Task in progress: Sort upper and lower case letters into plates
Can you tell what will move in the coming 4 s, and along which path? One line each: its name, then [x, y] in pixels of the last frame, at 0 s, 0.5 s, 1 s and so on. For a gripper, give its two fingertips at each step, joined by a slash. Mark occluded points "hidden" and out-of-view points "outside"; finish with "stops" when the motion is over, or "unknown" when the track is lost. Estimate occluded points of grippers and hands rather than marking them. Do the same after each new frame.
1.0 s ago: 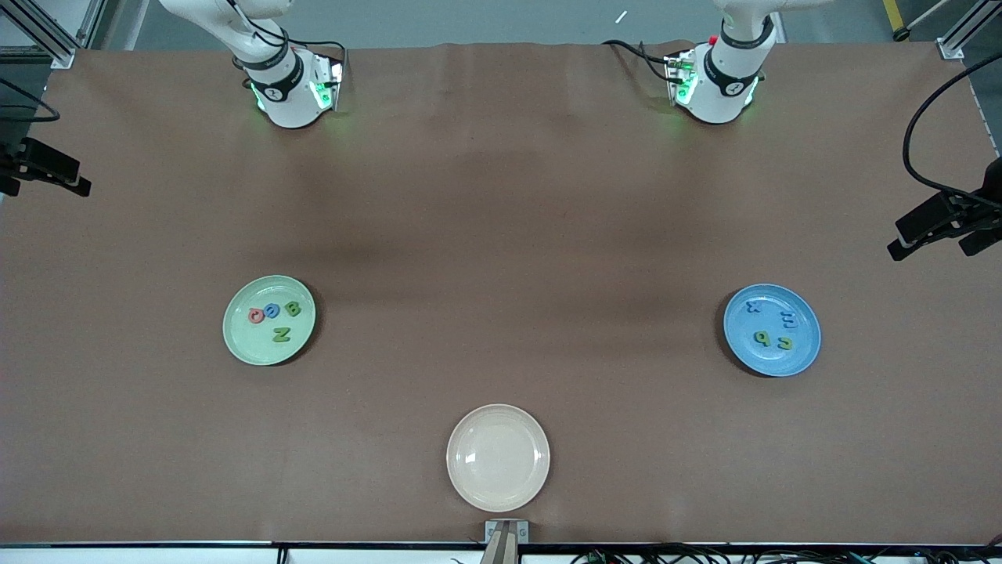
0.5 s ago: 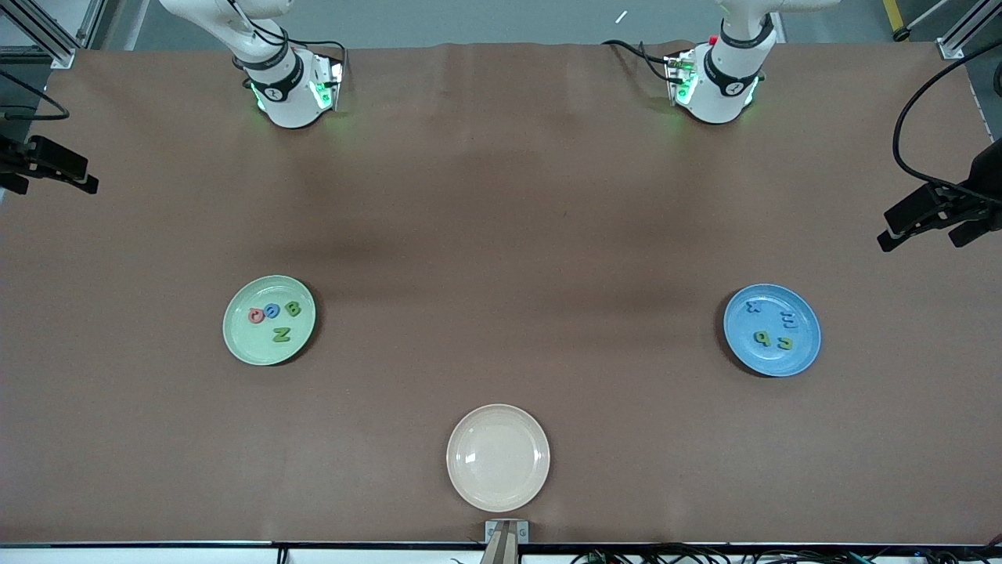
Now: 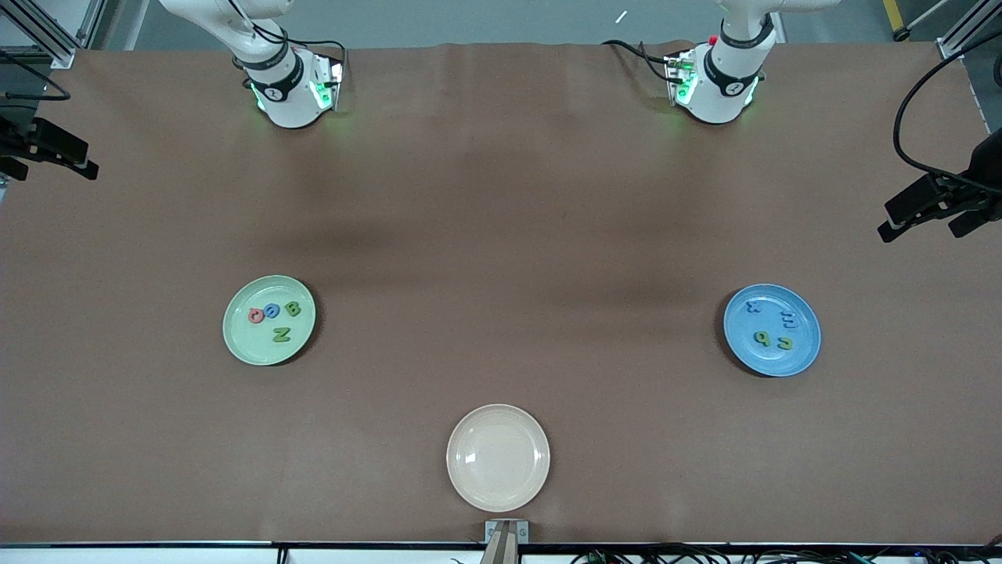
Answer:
robot's left gripper: [882, 239]/[948, 234] [900, 238]/[957, 232] [888, 232]/[954, 228] [875, 232]/[942, 228] [874, 234]/[940, 230] [876, 234]/[942, 230] [878, 234]/[945, 230] [877, 234]/[943, 230] [857, 225]/[922, 225]

